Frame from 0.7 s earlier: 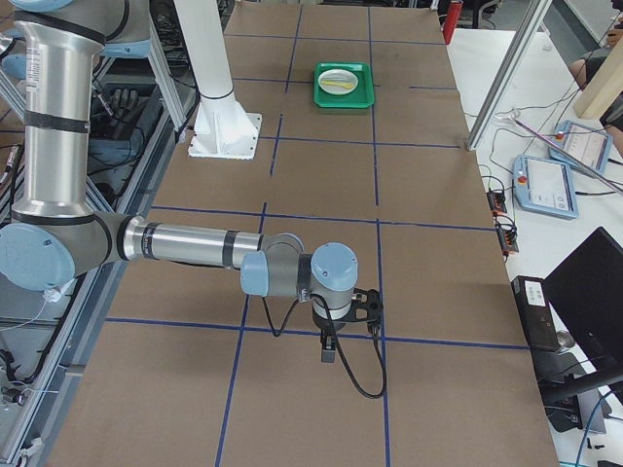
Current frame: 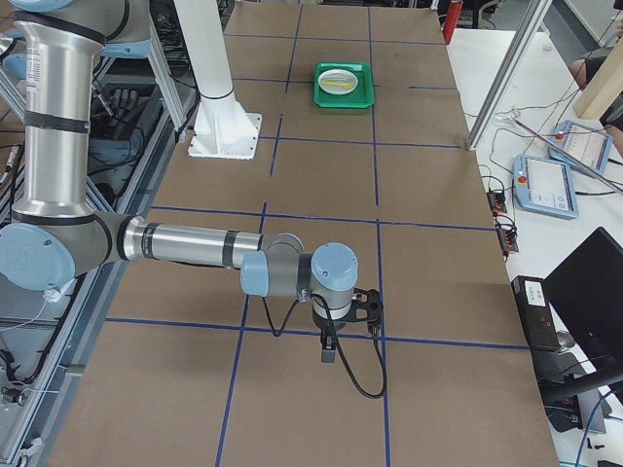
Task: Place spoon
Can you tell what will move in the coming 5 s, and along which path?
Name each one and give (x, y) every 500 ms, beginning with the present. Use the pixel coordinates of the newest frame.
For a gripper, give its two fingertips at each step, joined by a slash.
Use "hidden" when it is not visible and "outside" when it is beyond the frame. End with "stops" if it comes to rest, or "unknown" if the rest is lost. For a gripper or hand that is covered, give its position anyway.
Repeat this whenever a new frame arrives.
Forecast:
right gripper: outside outside (349, 54)/(349, 52) (347, 66)/(347, 63) (345, 83)/(345, 80) (343, 86)/(343, 83) (341, 88)/(341, 84) (339, 89)/(339, 85) (339, 88)/(339, 86) (337, 83)/(337, 81) (338, 82)/(338, 80)

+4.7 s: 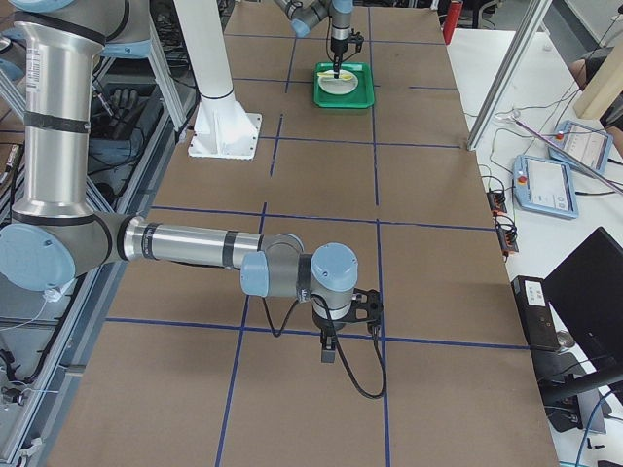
yellow plastic spoon: (337, 75) (340, 82) (342, 89) (344, 95) stops
right gripper: (336, 78)/(336, 76) (339, 84)/(339, 82) (342, 91)/(342, 89) (345, 96)/(345, 94) (347, 93)/(347, 90) (348, 90)/(348, 86) outside outside outside outside outside

